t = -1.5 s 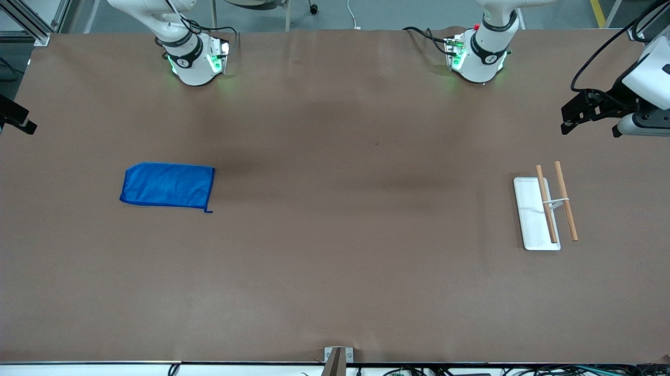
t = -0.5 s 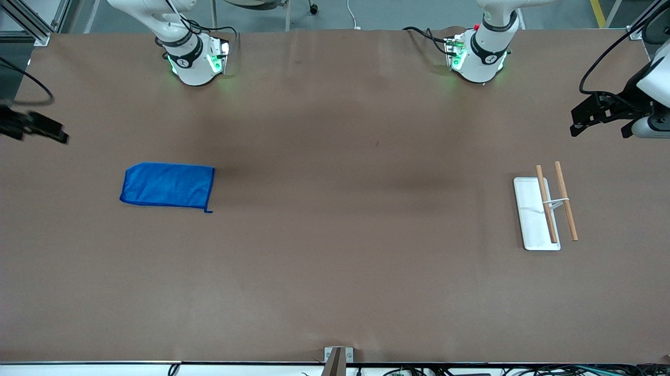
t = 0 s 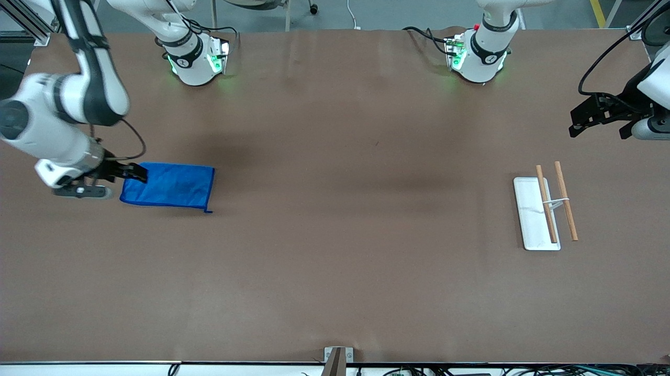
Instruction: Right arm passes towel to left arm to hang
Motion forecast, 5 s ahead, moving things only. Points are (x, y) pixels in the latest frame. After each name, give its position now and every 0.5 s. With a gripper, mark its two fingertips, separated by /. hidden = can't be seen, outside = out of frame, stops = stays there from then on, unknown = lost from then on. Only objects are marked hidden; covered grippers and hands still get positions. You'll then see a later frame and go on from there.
blue towel: (169, 186) (169, 186) (169, 187) (169, 189) (170, 195) (171, 201) (221, 192) (281, 181) (340, 170) (358, 163) (362, 161)
robot's left gripper: (572, 134)/(618, 136) (571, 135)/(617, 136) (571, 135)/(616, 136) (570, 135)/(616, 136) (561, 134)/(605, 137) (484, 157)/(514, 165) (429, 178)/(441, 184) (396, 183)/(394, 196) (380, 179)/(373, 197) (374, 179)/(365, 195) (371, 172)/(362, 183)
robot's right gripper: (113, 179)/(143, 180) (146, 186)/(171, 187) (152, 186)/(172, 187) (162, 185)/(164, 185) (157, 185)/(158, 185) (155, 194)/(156, 194) (220, 196)/(220, 196) (293, 193)/(294, 193) (342, 167)/(342, 167) (354, 157)/(354, 157) (359, 155)/(360, 155)

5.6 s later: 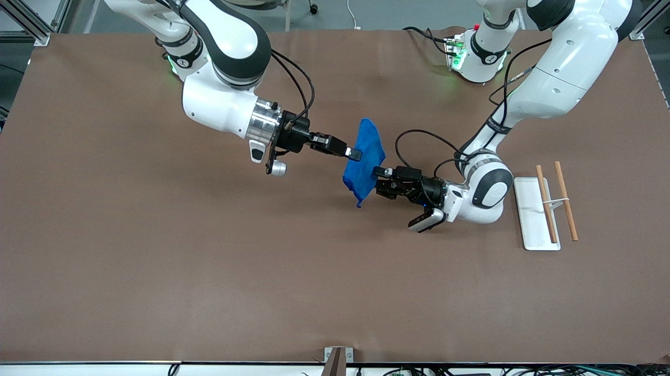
blue towel: (363, 162) (365, 163) (366, 164) (386, 171) (413, 180) (449, 191) (513, 204) (534, 203) (553, 203) (566, 204) (553, 205)
robot's left gripper: (375, 170)/(365, 179) (380, 170)/(370, 177) (374, 171)/(373, 172) (388, 173)/(388, 173) (408, 176)/(408, 176) (462, 188)/(463, 187) (517, 195)/(518, 195) (562, 194)/(562, 193) (590, 198)/(591, 198) (609, 202)/(610, 202) (602, 203)/(618, 204)
robot's right gripper: (360, 156)/(360, 156) (360, 156)/(360, 156) (360, 156)/(361, 156) (359, 157)/(361, 157) (320, 183)/(331, 183) (240, 211)/(260, 211) (116, 202)/(146, 204) (20, 148)/(59, 154) outside/(18, 127) outside/(30, 134) outside/(35, 136)

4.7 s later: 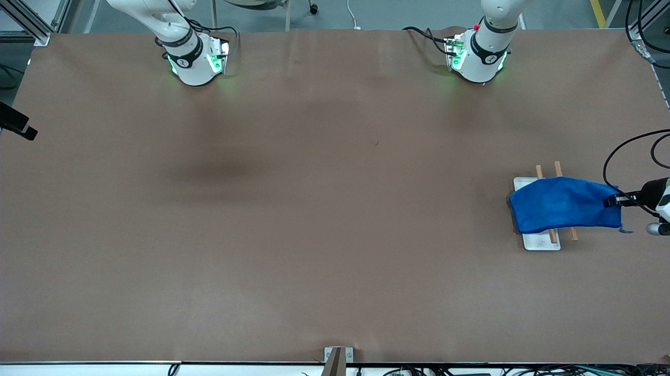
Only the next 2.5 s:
blue towel: (563, 204) (544, 206) stops
robot's left gripper: (605, 204)/(609, 204) (606, 202)/(630, 203) (618, 200)/(652, 198) (604, 170)/(645, 167) (604, 143)/(653, 141) (588, 114)/(636, 113)

